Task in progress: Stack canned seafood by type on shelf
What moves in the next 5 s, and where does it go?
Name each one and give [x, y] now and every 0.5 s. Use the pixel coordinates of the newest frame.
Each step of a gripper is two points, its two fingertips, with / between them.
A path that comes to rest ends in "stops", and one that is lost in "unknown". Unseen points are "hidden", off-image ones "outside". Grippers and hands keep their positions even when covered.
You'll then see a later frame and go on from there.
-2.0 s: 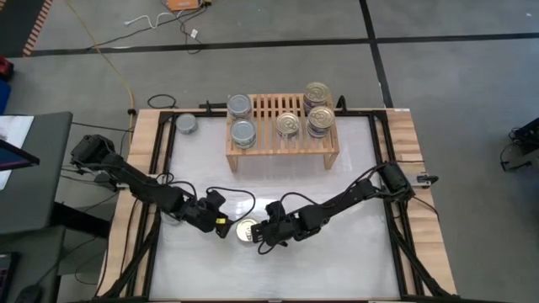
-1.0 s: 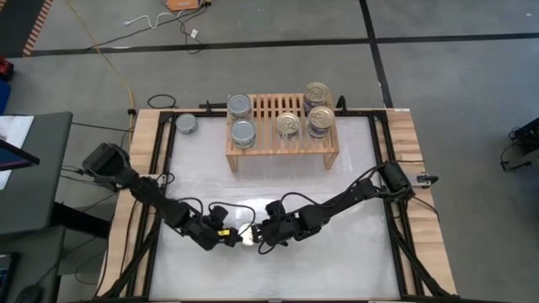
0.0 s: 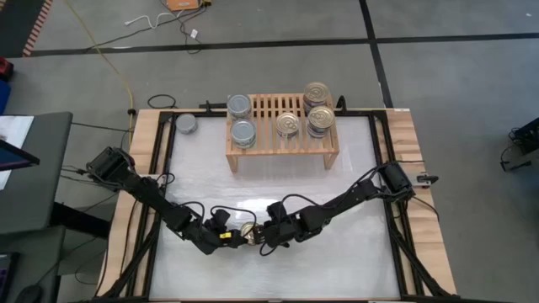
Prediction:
gold-lidded can: [252, 233] [253, 234] [253, 236] [254, 234] [257, 230] [261, 226] [274, 206] [280, 164] [286, 122] stops
left gripper: [249, 242]/[247, 237] [251, 238]/[248, 235] [253, 234]/[250, 236] [254, 232]/[251, 235] [256, 228]/[253, 230] [260, 223]/[257, 225] [271, 204]/[269, 207] [278, 160]/[276, 164] [285, 116]/[282, 121] stops
right gripper: [252, 238]/[255, 229] [252, 238]/[255, 229] [253, 240]/[257, 231] [256, 239]/[259, 230] [266, 235]/[266, 229] [287, 239]/[287, 234] [302, 250]/[301, 244] [299, 241]/[298, 235] [296, 232]/[296, 226] [294, 226]/[294, 221] [293, 226]/[293, 220]

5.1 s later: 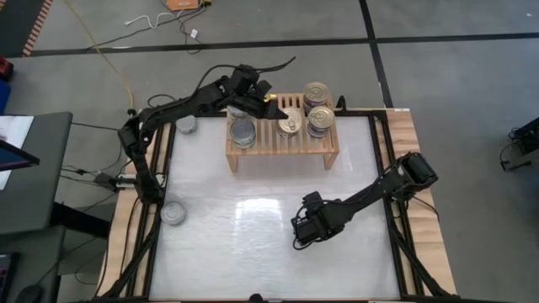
left gripper: [289, 117]/[286, 121] [290, 116]/[286, 120] [290, 116]/[286, 120] [291, 117]/[286, 120] [292, 114]/[287, 119] [292, 112]/[284, 119] [283, 112]/[274, 116] [265, 136]/[256, 129] [244, 194]/[238, 178] [233, 221]/[232, 202] [230, 220]/[230, 201]
right gripper: [293, 226]/[293, 220] [293, 226]/[293, 220] [293, 226]/[293, 220] [293, 226]/[293, 220] [293, 226]/[293, 220] [293, 226]/[293, 220] [294, 227]/[294, 221] [296, 236]/[296, 230] [297, 252]/[297, 247] [318, 209]/[318, 205] [307, 166]/[307, 162]

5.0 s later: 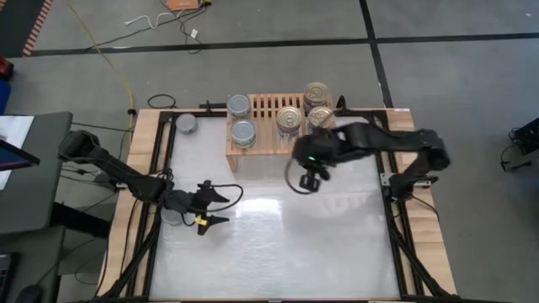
gold-lidded can: [289, 120] hidden hidden hidden hidden hidden [281, 99] stops
gold-lidded can: [287, 126] hidden hidden hidden hidden hidden [280, 107] stops
left gripper: [230, 220]/[230, 201] [227, 210]/[227, 191] [227, 206]/[227, 188] [227, 203]/[226, 185] [228, 200]/[226, 183] [228, 199]/[225, 183] [222, 176]/[216, 162] [205, 129]/[195, 114] [210, 112]/[208, 98] [221, 109]/[219, 103] [220, 116]/[218, 111]
right gripper: [307, 166]/[307, 162] [287, 138]/[287, 135] [286, 132]/[286, 128] [285, 125]/[285, 122] [284, 120]/[284, 116] [283, 118]/[283, 114] [290, 128]/[290, 125] [290, 135]/[290, 132] [289, 136]/[289, 132] [289, 140]/[289, 137] [291, 146]/[291, 142]

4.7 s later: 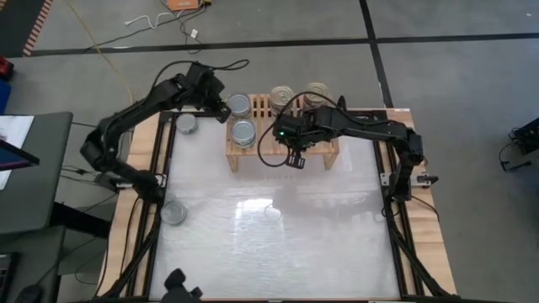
left gripper: [226, 109]/[223, 104] [217, 120]/[214, 116] [208, 132]/[204, 128] [207, 146]/[203, 142] [215, 162]/[213, 160] [224, 166]/[222, 163] [225, 167]/[224, 164] [219, 178]/[217, 175] [212, 189]/[211, 186] [211, 192]/[210, 190] [211, 194]/[211, 191]
right gripper: [290, 142]/[290, 139] [291, 148]/[291, 145] [293, 154]/[293, 151] [296, 175]/[296, 171] [301, 218]/[301, 214] [315, 246]/[315, 241] [326, 253]/[326, 248] [322, 245]/[322, 241] [318, 237]/[318, 234] [315, 234]/[315, 232] [314, 233]/[314, 231]

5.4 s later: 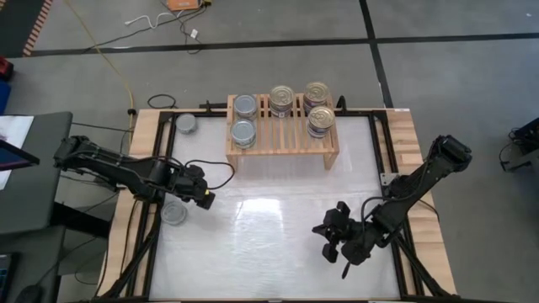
wide silver can: [174, 213] [174, 213] [174, 213] [174, 213] [173, 213] [172, 213] [181, 215] [227, 226] [257, 231] stops
left gripper: [211, 194]/[211, 192] [211, 194]/[211, 192] [187, 205]/[195, 192] [176, 204]/[194, 193] [171, 208]/[191, 198] [167, 213]/[187, 203] [173, 220]/[192, 209] [218, 232]/[234, 216] [249, 236]/[261, 221] [248, 235]/[256, 219] [239, 225]/[245, 213]

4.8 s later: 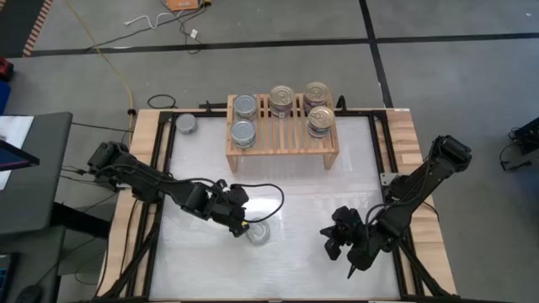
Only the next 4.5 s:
left gripper: [243, 232]/[249, 216] [233, 215]/[237, 207] [240, 222]/[240, 216] [246, 227]/[243, 222] [247, 228]/[244, 223] [248, 226]/[245, 223] [248, 226]/[245, 222] [245, 226]/[243, 222] [240, 226]/[237, 223] [234, 227]/[232, 223]
right gripper: [320, 233]/[320, 231] [317, 225]/[317, 223] [294, 221]/[295, 218] [272, 232]/[272, 229] [267, 231]/[267, 228] stops

